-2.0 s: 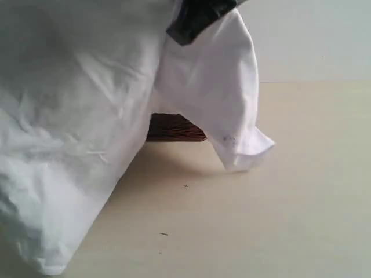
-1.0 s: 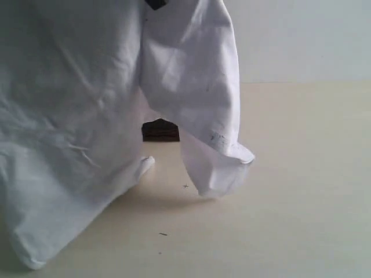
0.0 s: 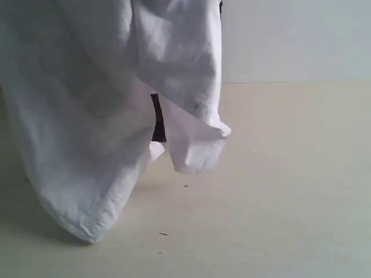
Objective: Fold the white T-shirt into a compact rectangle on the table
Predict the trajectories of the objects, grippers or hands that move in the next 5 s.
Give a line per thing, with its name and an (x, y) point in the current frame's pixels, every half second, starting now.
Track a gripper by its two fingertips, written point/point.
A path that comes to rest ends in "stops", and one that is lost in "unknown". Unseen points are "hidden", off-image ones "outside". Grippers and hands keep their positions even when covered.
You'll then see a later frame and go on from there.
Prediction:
white T-shirt: (101, 96) (80, 86) (94, 147) (99, 220) (125, 237) (130, 240) (130, 240) (132, 242) (139, 227) (148, 209) (132, 187)
robot's left gripper: outside outside outside outside outside outside outside/(9, 266) outside/(16, 253) outside/(13, 251) (24, 229)/(51, 256) (54, 239)/(80, 261)
robot's right gripper: outside outside (108, 79)/(109, 74) (112, 193)/(115, 177) (147, 141)/(161, 114) (130, 227)/(148, 190) outside/(125, 249) (140, 243)/(141, 223) (177, 120)/(179, 114) (197, 92)/(200, 87) (196, 92)/(199, 86)

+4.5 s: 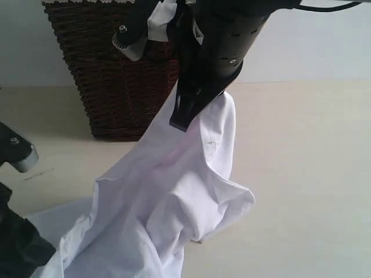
white T-shirt: (148, 209) (132, 187) (116, 165) (78, 87) (91, 107) (131, 196) (137, 214) (134, 200) (143, 188) (145, 185) (138, 183)
robot's left gripper: (24, 229)/(51, 256) (54, 239)/(80, 261) (47, 223)/(48, 225) outside outside outside outside outside outside outside outside
robot's right gripper: (197, 92)/(200, 87) (196, 92)/(199, 86) (199, 88)/(201, 82) outside outside (156, 113)/(157, 104) (158, 141)/(159, 128) (167, 124)/(168, 111) (186, 99)/(186, 87) (188, 96)/(188, 84) (183, 99)/(183, 87)

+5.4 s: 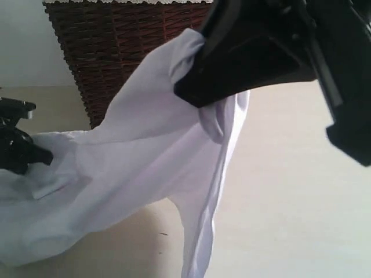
white T-shirt: (130, 165) (128, 219) (125, 226) (118, 211) (116, 206) (116, 206) (116, 206) (115, 203) (113, 207) (107, 214) (106, 215)
robot's left gripper: (24, 171)/(25, 171) (9, 127)/(9, 127) (60, 155)/(60, 155) (45, 145)/(45, 145) (39, 107)/(45, 109) (81, 122)/(94, 145) (85, 127)/(94, 141) (86, 117)/(87, 118) outside outside outside
robot's right gripper: (185, 98)/(185, 86) (183, 147)/(193, 103) (194, 129)/(208, 82) (194, 123)/(209, 77) (191, 122)/(207, 76) (192, 123)/(207, 76) (191, 123)/(207, 77) (191, 123)/(207, 77) (190, 123)/(206, 77) (177, 131)/(195, 85) (171, 134)/(190, 87)

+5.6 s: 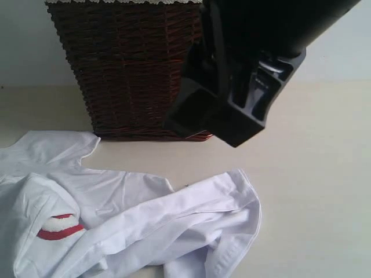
white T-shirt: (104, 215) (104, 215) (104, 215) (92, 202) (80, 192) (80, 192) (80, 192) (79, 192) (79, 193) (78, 194) (77, 204)
robot's left gripper: outside (37, 203)/(38, 203) (27, 154)/(27, 154) (17, 159)/(18, 159) (11, 150)/(11, 150) (55, 117)/(55, 117) outside outside (52, 178)/(76, 191) (72, 199)/(74, 200) (50, 221)/(51, 222)

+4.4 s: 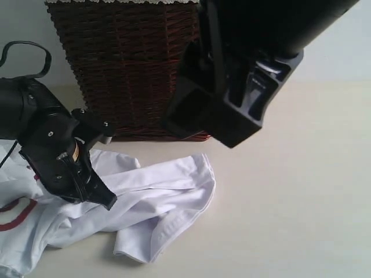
white T-shirt: (79, 193) (76, 200) (81, 217) (83, 218) (84, 219) (84, 219) (89, 218) (101, 200) (104, 196) (104, 196) (99, 200)
robot's left gripper: (76, 193)/(82, 197) (61, 202)/(62, 203) outside (19, 178)/(47, 213) outside (35, 149)/(35, 149) (43, 155)/(43, 155) (43, 156)/(44, 156) (54, 117)/(57, 117) (111, 190)/(122, 197) (8, 225)/(23, 236)
robot's right gripper: (167, 134)/(186, 88) (167, 134)/(186, 88) (167, 134)/(186, 88) (198, 105)/(213, 80) (182, 149)/(182, 149) (170, 197)/(170, 197) (188, 223)/(188, 222) (228, 150)/(229, 150) (207, 99)/(207, 99) (205, 65)/(205, 65) (199, 69)/(200, 69)

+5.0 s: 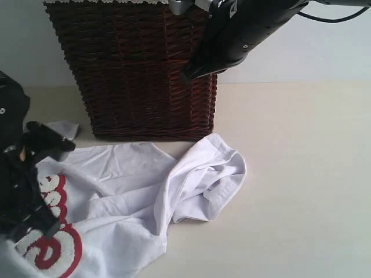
white T-shirt: (99, 200) (96, 200) (96, 200) (83, 193) (70, 185) (70, 185) (70, 185) (70, 185) (68, 185) (70, 192) (79, 208)
robot's left gripper: (8, 225)/(23, 236) outside outside outside outside (4, 68)/(6, 67) (18, 60)/(20, 59) (21, 63)/(23, 63) stops
robot's right gripper: (199, 69)/(200, 69) (190, 70)/(190, 70) (184, 68)/(185, 68) (182, 61)/(182, 61) (176, 66)/(184, 60) (146, 211)/(158, 181) (145, 168)/(153, 143) (139, 183)/(142, 161) (146, 174)/(147, 173) (125, 208)/(125, 206) outside

